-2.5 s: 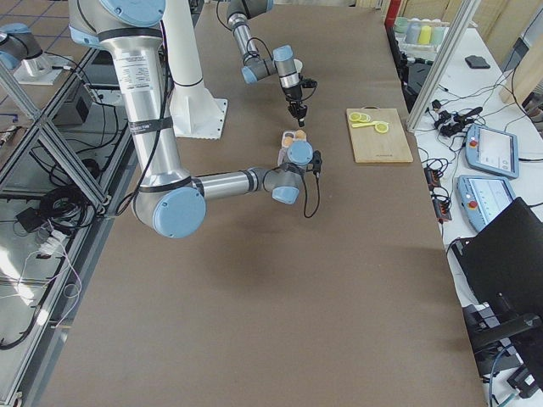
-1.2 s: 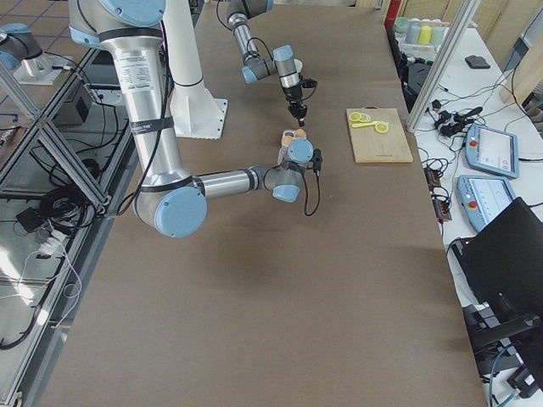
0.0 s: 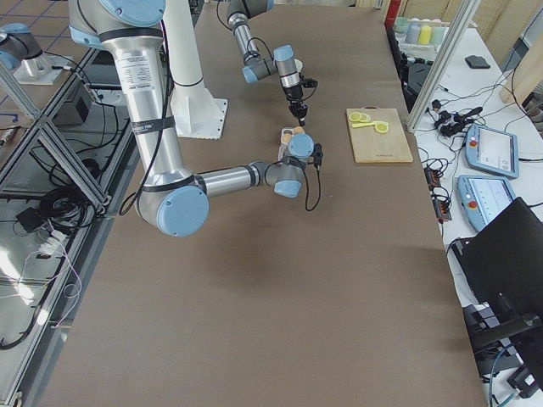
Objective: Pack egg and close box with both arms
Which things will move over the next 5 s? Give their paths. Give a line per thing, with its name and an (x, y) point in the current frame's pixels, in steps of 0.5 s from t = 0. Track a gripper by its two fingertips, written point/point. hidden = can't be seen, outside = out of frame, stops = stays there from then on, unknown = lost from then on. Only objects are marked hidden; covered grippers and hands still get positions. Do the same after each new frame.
robot's right gripper: (289, 162)/(289, 162) (290, 156)/(290, 157) (290, 156)/(290, 156) (291, 154)/(291, 154) (291, 153)/(291, 153) (292, 150)/(292, 151) (292, 148)/(292, 148) (293, 139)/(293, 139) (293, 134)/(293, 135) (293, 131)/(293, 132) (293, 124)/(293, 124)

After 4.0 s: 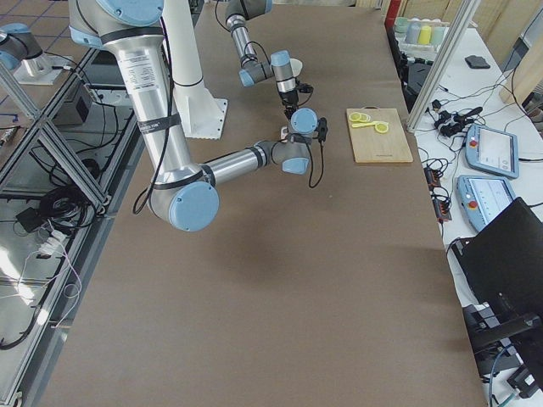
robot's right gripper: (293, 134)/(293, 134) (293, 131)/(293, 131) (293, 124)/(293, 124) (293, 122)/(293, 122) (293, 121)/(293, 122) (293, 121)/(293, 122) (292, 121)/(292, 121) (290, 120)/(290, 121) (290, 118)/(290, 119) (289, 117)/(289, 118) (288, 114)/(288, 121)

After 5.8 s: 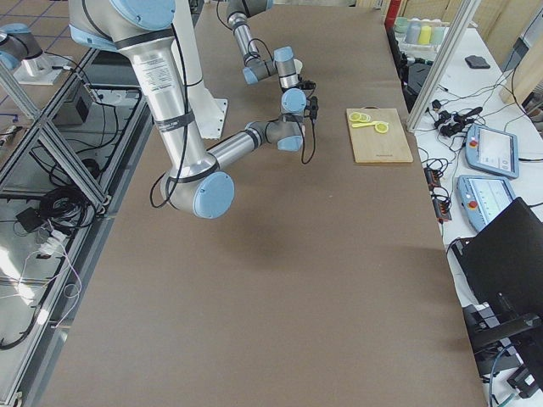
robot's left gripper: (299, 126)/(299, 126) (301, 114)/(301, 114) (304, 96)/(304, 96) (305, 93)/(305, 93) (310, 90)/(310, 90) (322, 71)/(332, 70) (332, 48)/(341, 47) (332, 21)/(337, 23) (320, 2)/(321, 7) outside outside
robot's right gripper: (288, 108)/(288, 120) (285, 105)/(285, 117) (279, 96)/(279, 109) (277, 88)/(276, 104) (277, 82)/(276, 102) (279, 74)/(277, 95) (290, 88)/(288, 109) (308, 131)/(309, 151) (314, 176)/(322, 196) (309, 207)/(317, 232) (289, 234)/(294, 262)

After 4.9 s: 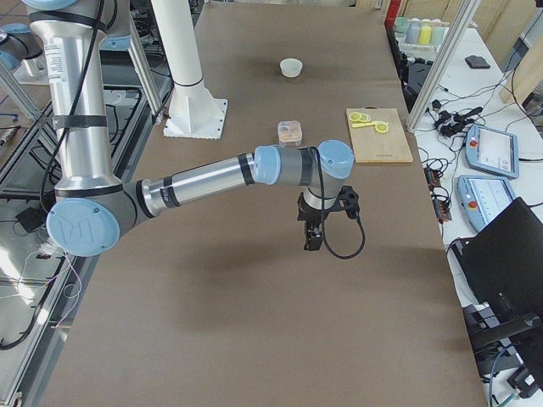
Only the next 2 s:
robot's right gripper: (297, 225)/(303, 253) (278, 244)/(280, 274) stops

